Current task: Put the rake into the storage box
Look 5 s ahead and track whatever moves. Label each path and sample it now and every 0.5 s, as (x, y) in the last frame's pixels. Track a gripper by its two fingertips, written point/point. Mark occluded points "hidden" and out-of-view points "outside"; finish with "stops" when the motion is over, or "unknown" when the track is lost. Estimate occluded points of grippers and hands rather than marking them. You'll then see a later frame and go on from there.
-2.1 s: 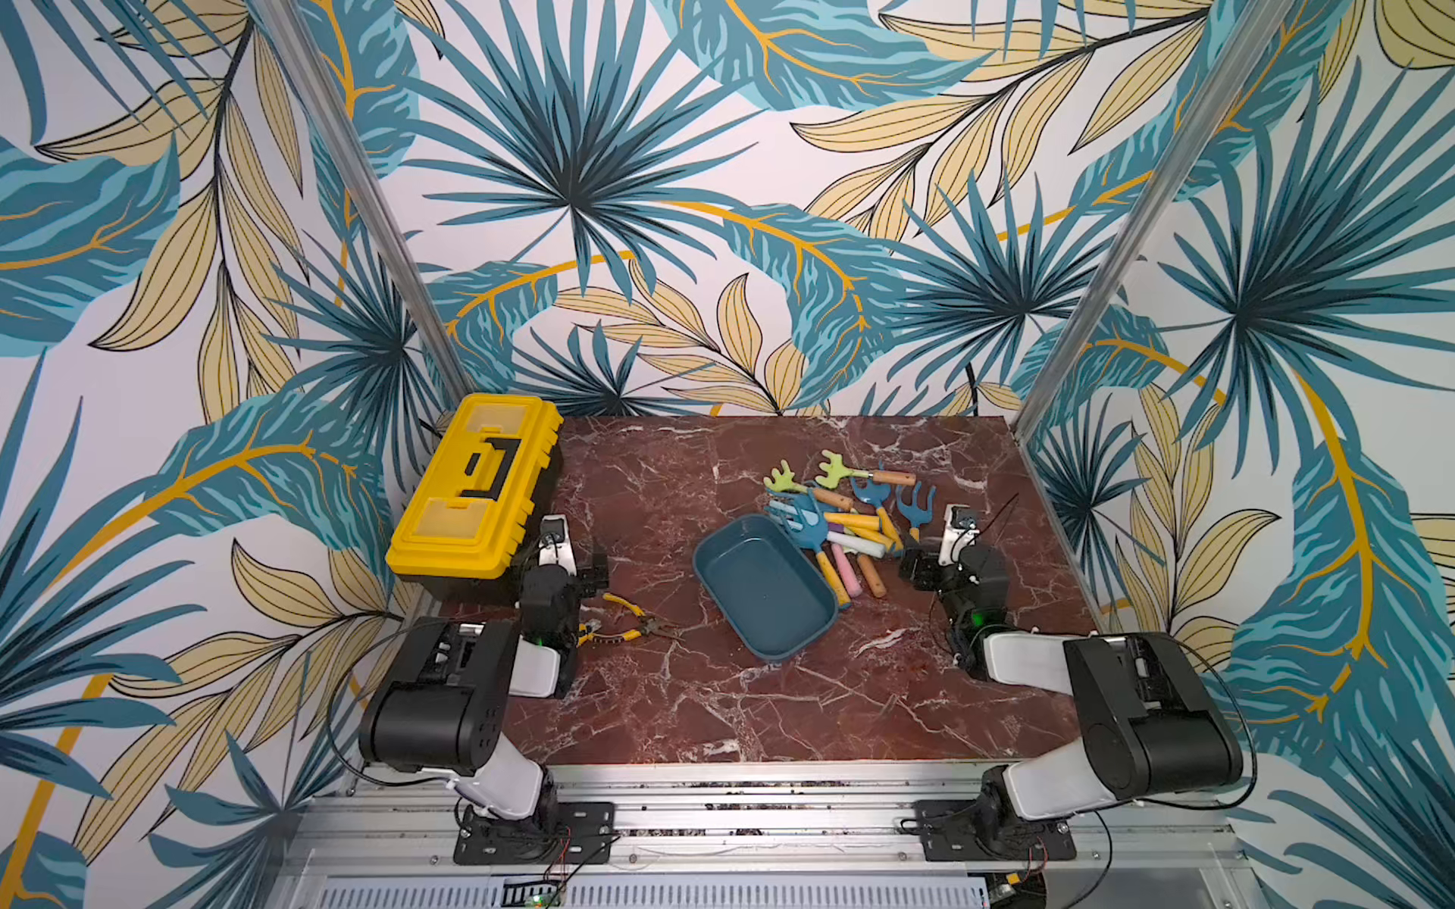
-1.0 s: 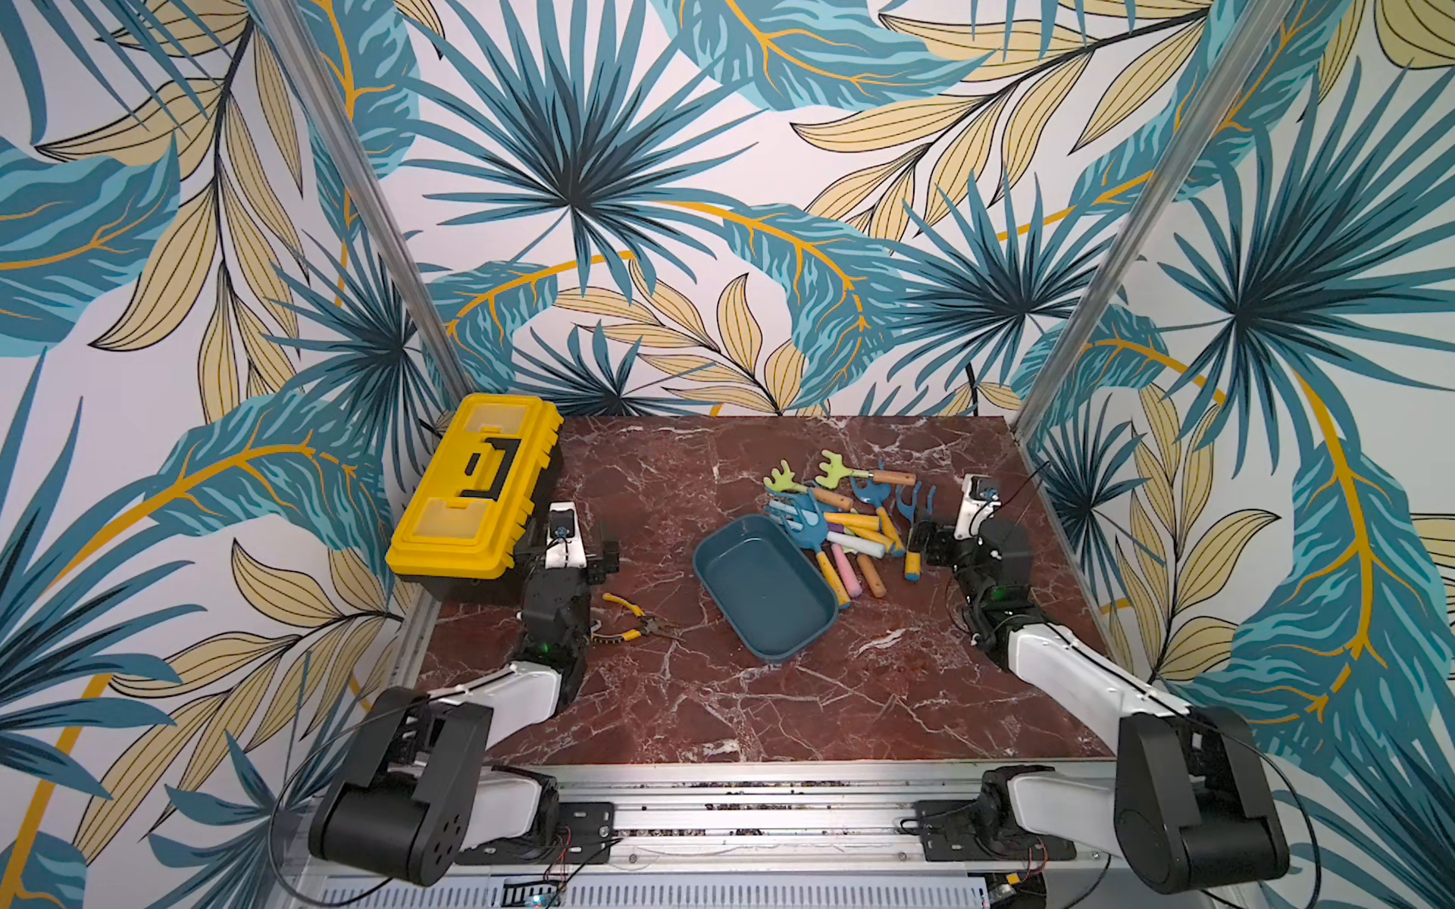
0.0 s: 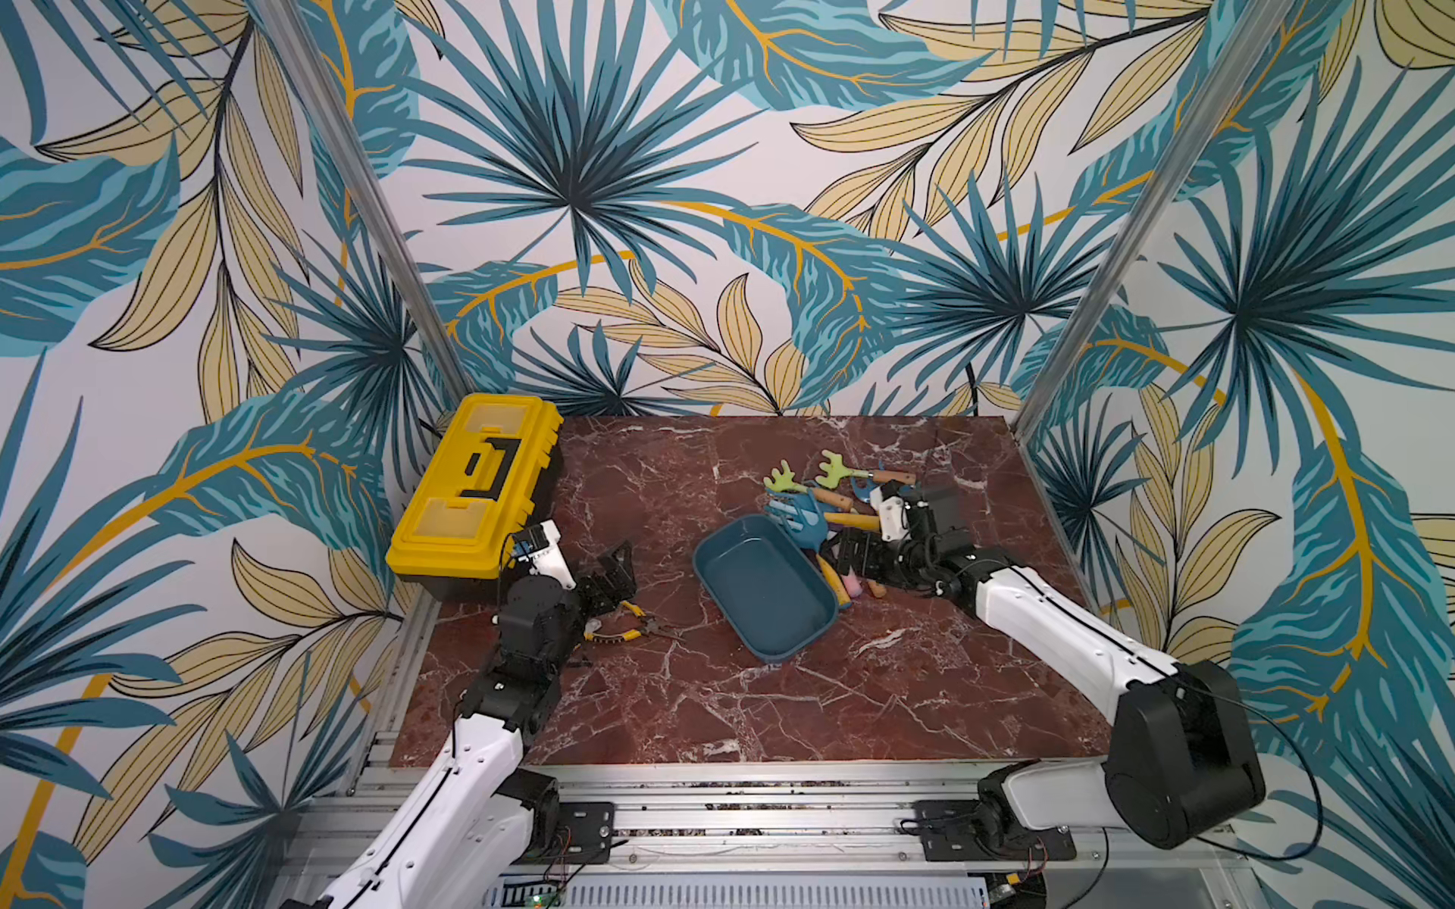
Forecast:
teal storage box: (764, 586) (746, 593) (716, 607) stops
blue fork with yellow handle: (816, 557) (803, 566) (803, 570) (801, 570) (798, 571) (798, 573) (797, 574) (791, 554) (774, 557) (775, 565) (757, 586)
blue rake with yellow handle: (832, 550) (825, 557) (823, 559) (823, 559) (823, 559) (823, 559) (824, 564) (832, 587) (844, 613) (842, 619) (848, 627)
blue claw rake with yellow handle: (821, 527) hidden hidden hidden hidden hidden hidden hidden hidden (812, 573) (816, 589)
robot's left gripper: (577, 561)/(627, 544) (585, 565)/(631, 546) (594, 570)/(639, 552) (605, 577)/(653, 560) (602, 584)/(650, 567) (599, 581)/(649, 564) (597, 581)/(647, 563) (590, 574)/(640, 556) stops
robot's right gripper: (821, 551)/(865, 562) (754, 577)/(798, 580) (733, 585)/(777, 587) (784, 564)/(818, 563) (779, 564)/(806, 558) (783, 578)/(807, 571) (795, 580)/(805, 577) (791, 555)/(801, 554) (738, 571)/(747, 570) (775, 564)/(786, 565) (759, 582)/(767, 585)

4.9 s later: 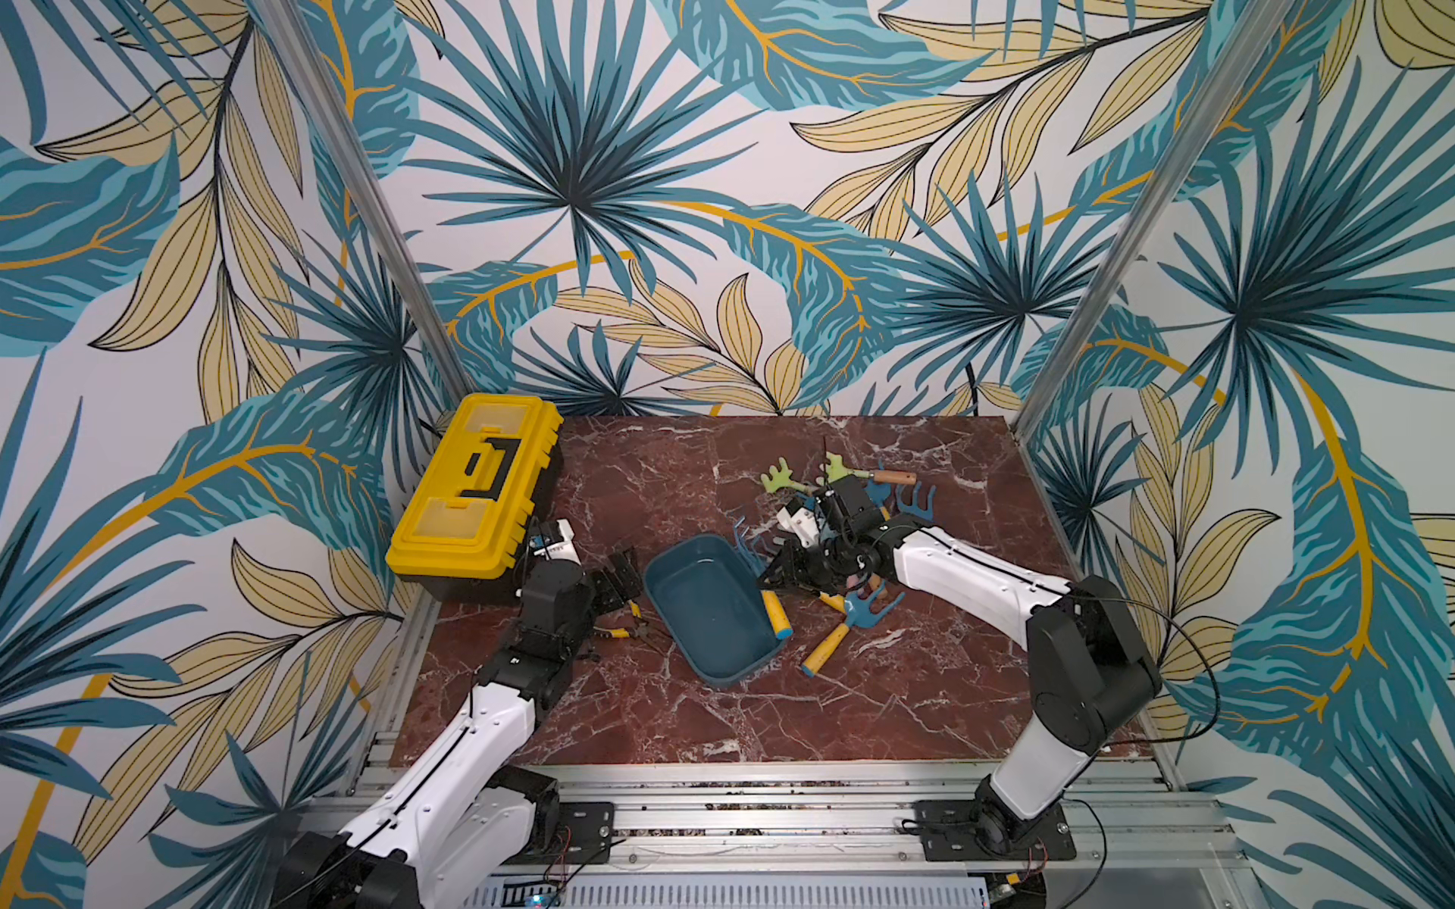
blue fork with yellow handle: (762, 586) (726, 583) (711, 594) (706, 624) stops
robot's left gripper: (582, 570)/(633, 551) (580, 567)/(632, 548) (577, 565)/(628, 545) (577, 565)/(628, 545) (595, 576)/(645, 558) (717, 553)/(774, 561) (808, 589)/(858, 619) (817, 614)/(851, 639) (825, 625)/(850, 647) (833, 629)/(843, 639) (846, 614)/(856, 623)
robot's right gripper: (757, 585)/(765, 587) (725, 577)/(733, 579) (710, 602)/(719, 600) (702, 632)/(712, 629) (689, 614)/(729, 610) (834, 559)/(889, 569) (926, 573)/(980, 601) (955, 575)/(1008, 606) stops

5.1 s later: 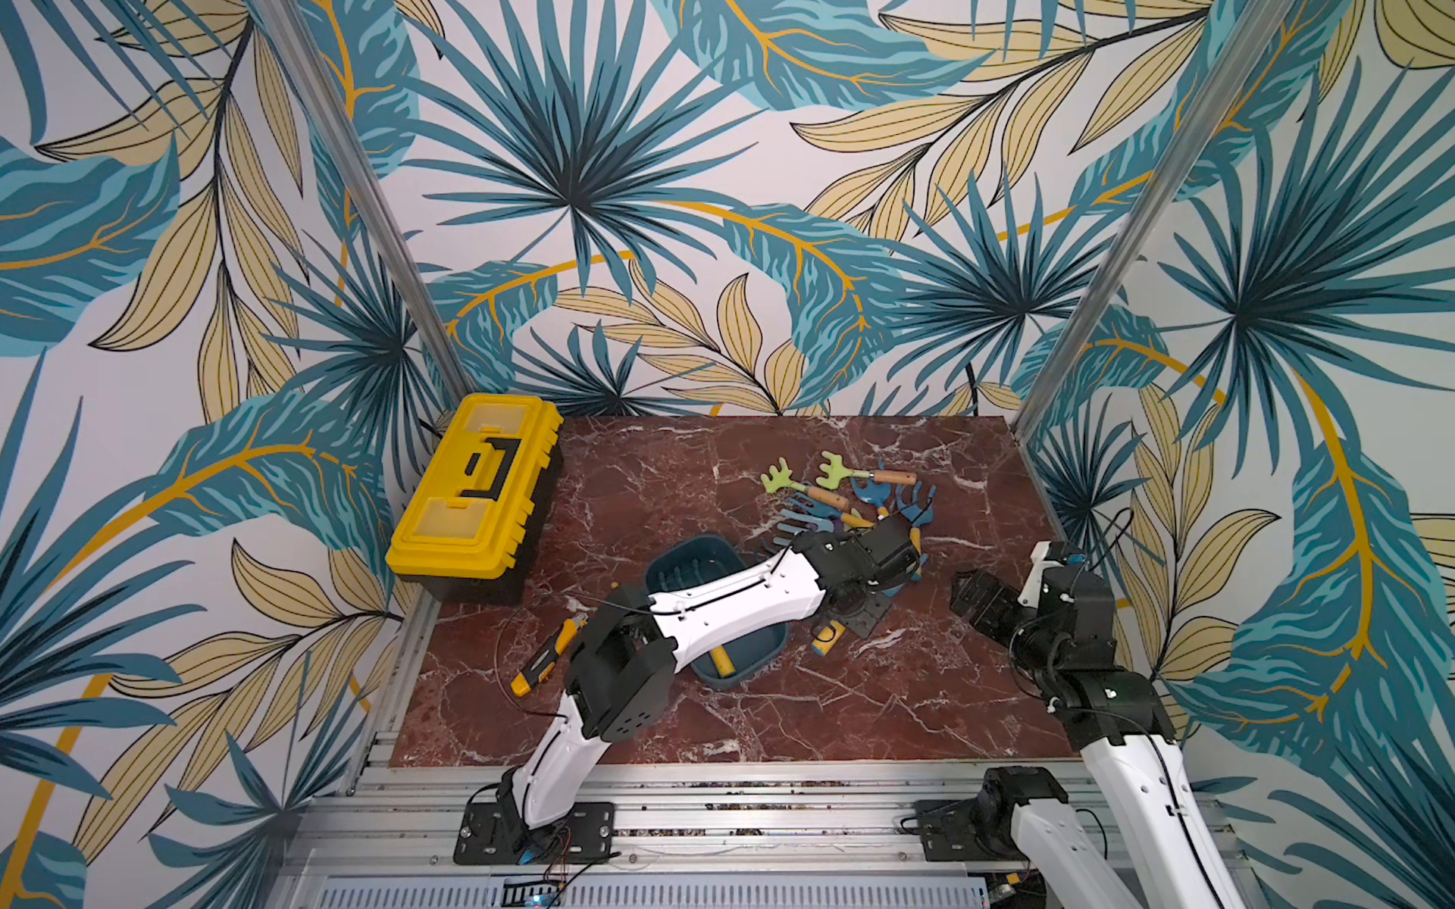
blue rake with yellow handle: (852, 609) (803, 616) (757, 607) (746, 609) (742, 612) (738, 616) stops
robot's left gripper: (851, 606)/(862, 614) (803, 604)/(816, 609) (754, 599)/(767, 596) (739, 609)/(750, 603) (734, 616)/(745, 608) (725, 608)/(735, 600) (729, 626)/(747, 613) (705, 598)/(756, 576) (636, 572)/(692, 554) (594, 575)/(650, 556) (592, 570)/(648, 551)
robot's right gripper: (955, 576)/(1007, 608) (949, 581)/(1000, 612) (941, 582)/(991, 612) (935, 580)/(983, 609) (930, 581)/(977, 609) (930, 579)/(977, 607) (928, 579)/(974, 607) (899, 585)/(941, 610) (836, 591)/(874, 598) (808, 577)/(842, 569) (802, 589)/(833, 574)

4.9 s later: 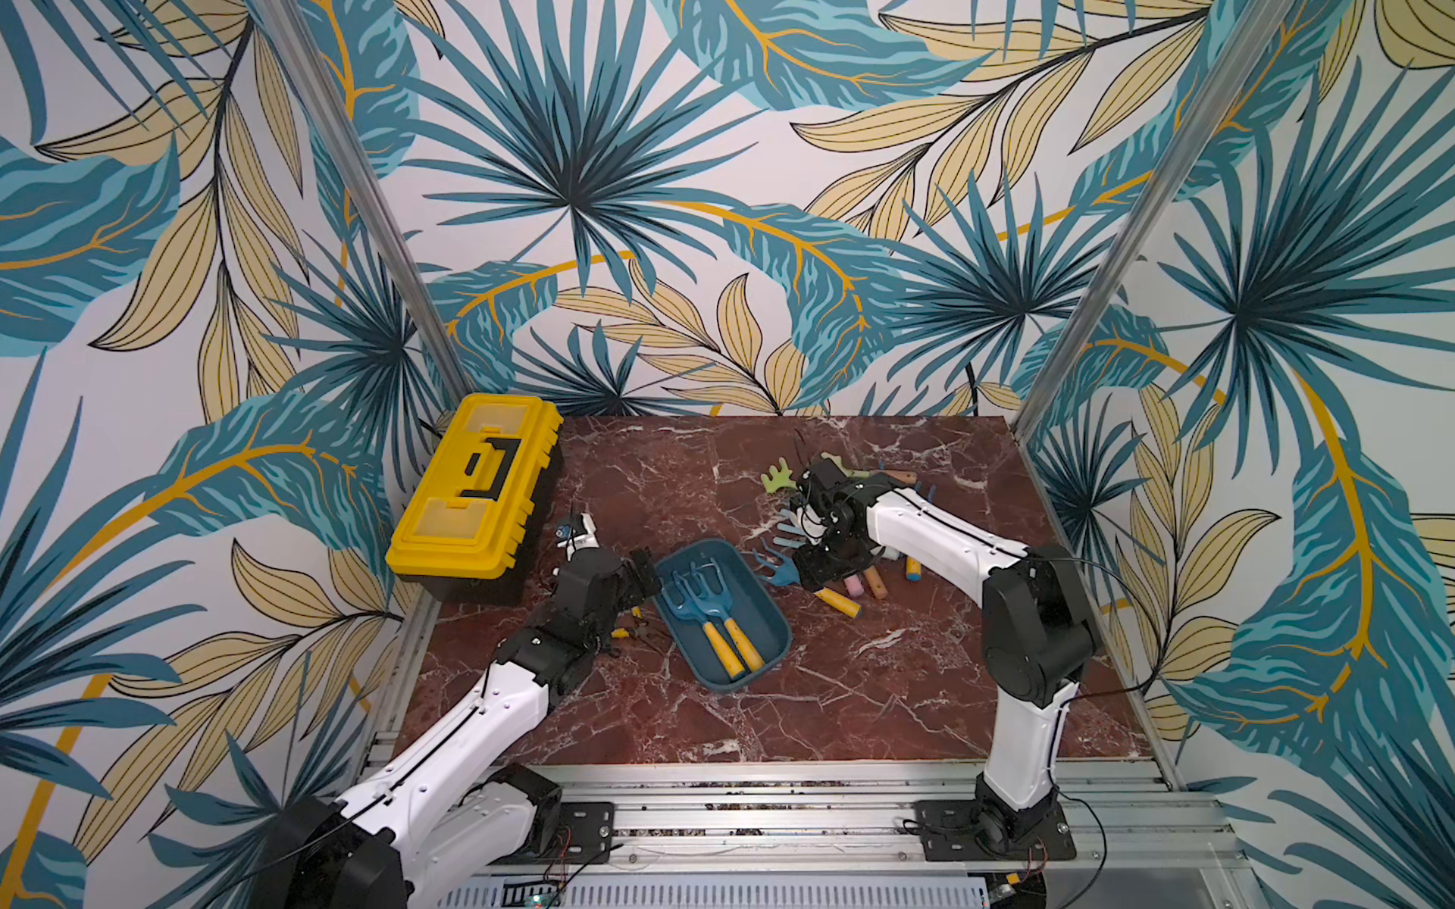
blue claw rake with yellow handle: (816, 589) (816, 597) (816, 606) (812, 593) (757, 593) (737, 607) (740, 615) stops
robot's left gripper: (592, 570)/(647, 551) (595, 570)/(650, 551) (597, 571)/(652, 552) (597, 570)/(652, 551) (596, 571)/(650, 552) (588, 568)/(642, 547) (585, 571)/(639, 549) (587, 571)/(642, 549) (622, 575)/(673, 559) (661, 566)/(712, 558) (640, 558)/(694, 551)
robot's right gripper: (804, 586)/(835, 572) (799, 602)/(825, 586) (807, 617)/(817, 611) (809, 597)/(820, 593) (750, 596)/(760, 592) (729, 611)/(739, 606) (731, 616)/(741, 611) (726, 620)/(748, 611) (741, 583)/(775, 570) (810, 544)/(849, 538) (821, 537)/(857, 532)

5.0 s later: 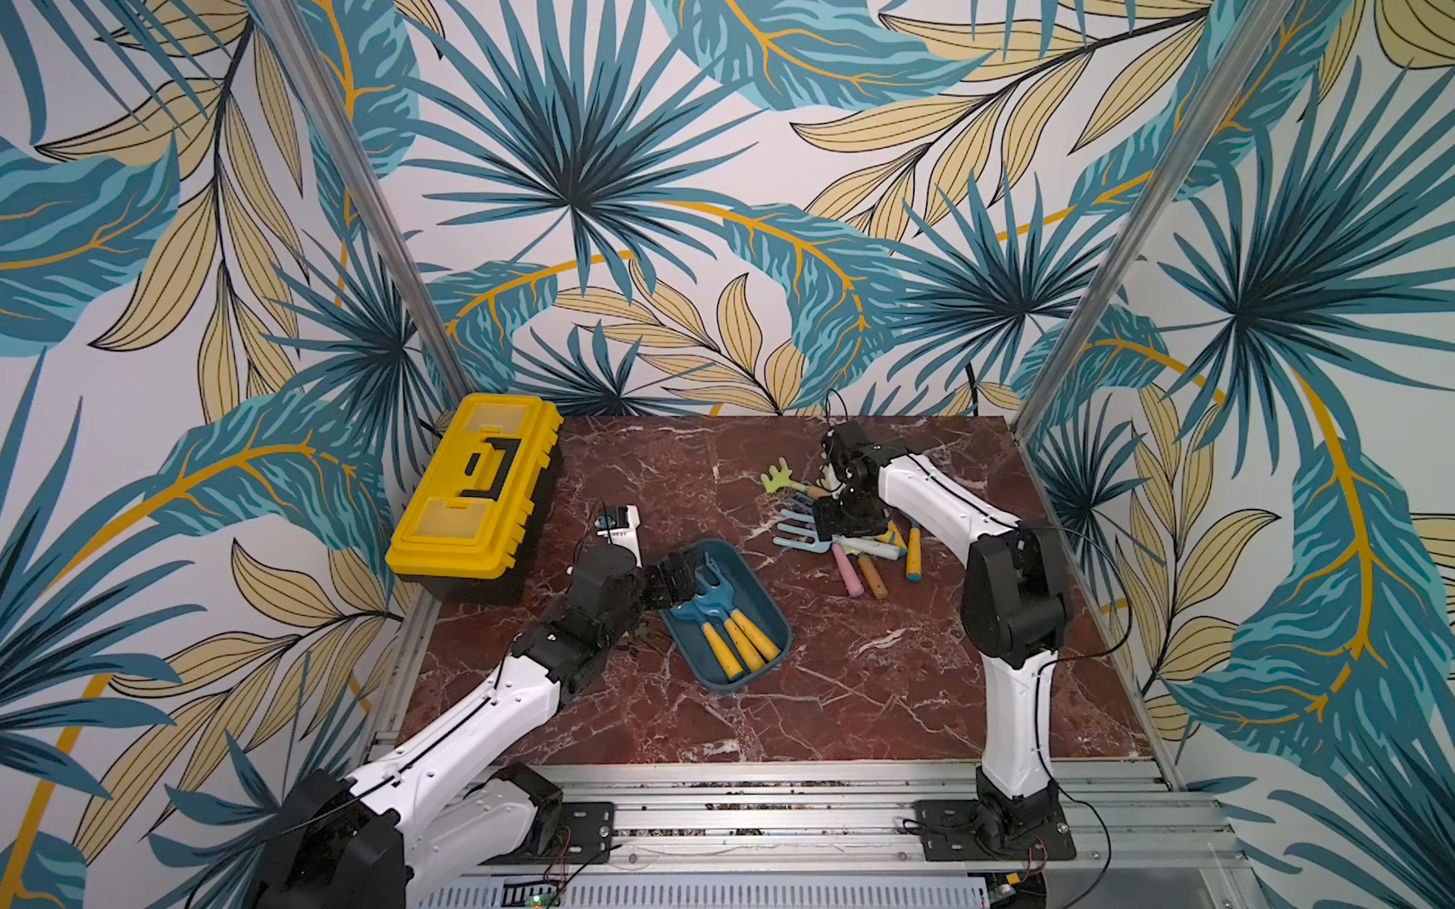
light blue hand fork: (834, 539) (834, 541) (830, 568) (818, 575) (810, 577) (794, 560) (742, 565) (705, 589) (701, 613) (700, 629) (705, 634)
robot's left gripper: (640, 558)/(694, 551) (636, 556)/(691, 549) (637, 557)/(691, 550) (634, 555)/(689, 548) (632, 558)/(687, 550) (616, 561)/(672, 551) (594, 558)/(649, 541) stops
robot's right gripper: (821, 537)/(857, 532) (830, 548)/(861, 541) (833, 589)/(851, 584) (822, 595)/(840, 590) (808, 608)/(825, 604) (800, 596)/(813, 593) (750, 588)/(763, 585) (707, 630)/(720, 624) (702, 649)/(715, 643) (709, 660)/(722, 654) (706, 661)/(729, 649)

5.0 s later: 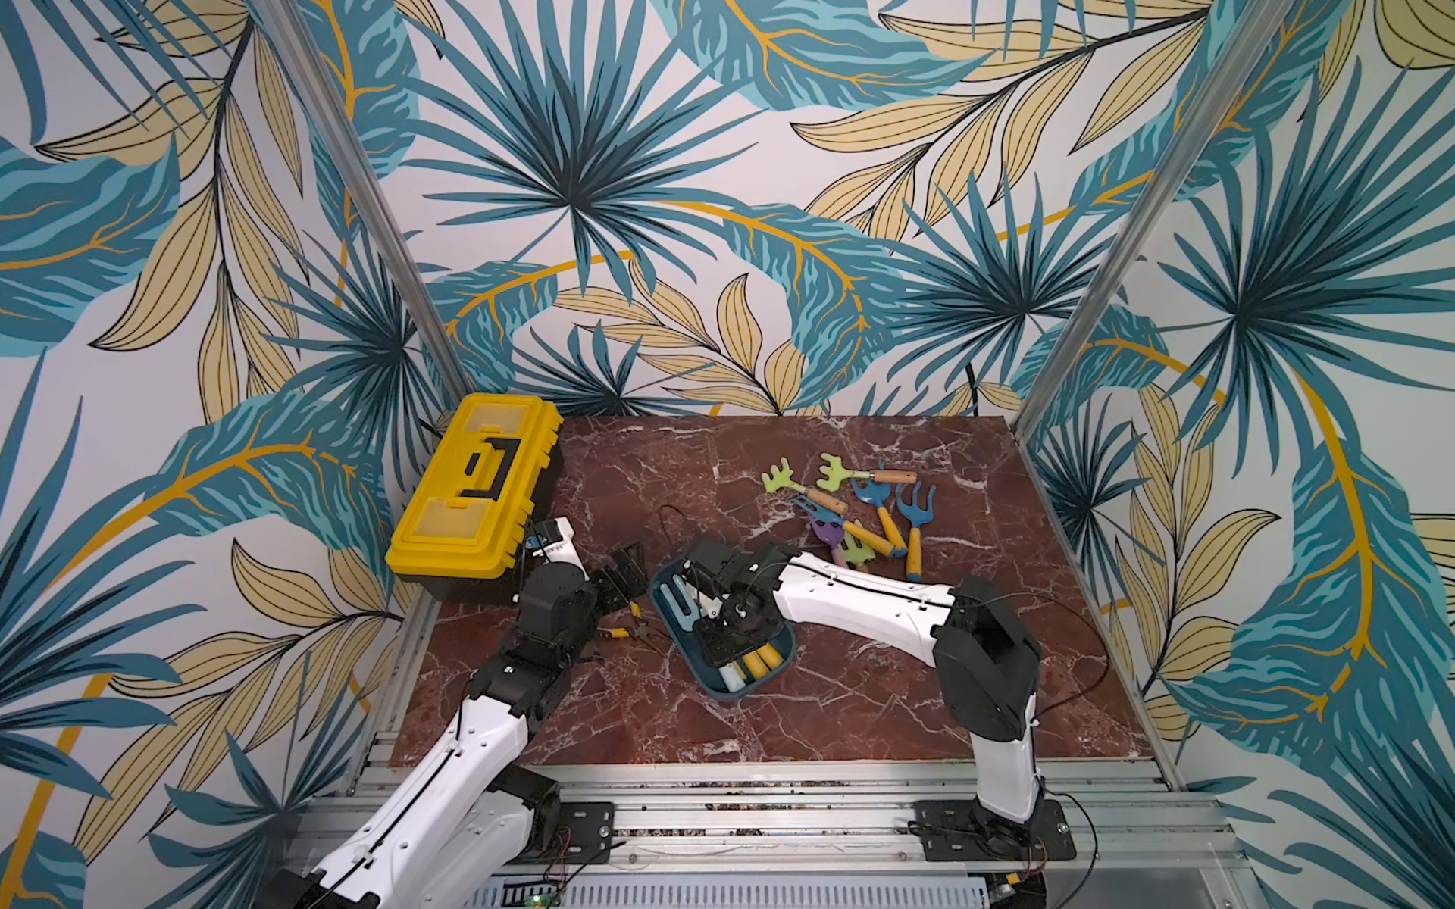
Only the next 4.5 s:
purple rake with pink handle: (839, 564) hidden (839, 564) (839, 564) (832, 566) (816, 570) (800, 575) (796, 583) (799, 592) (803, 601)
robot's left gripper: (590, 566)/(639, 545) (635, 576)/(686, 567) (660, 573)/(712, 571) (639, 554)/(693, 551) (634, 553)/(689, 548) (634, 552)/(689, 547) (628, 548)/(684, 544) (621, 550)/(677, 546) stops
robot's right gripper: (706, 661)/(729, 649) (736, 620)/(790, 599) (805, 568)/(857, 560) (817, 562)/(842, 559) (818, 562)/(842, 559) (820, 576)/(832, 575) (798, 585)/(809, 585) (771, 593)/(781, 594) (743, 610)/(754, 607) (788, 589)/(799, 590)

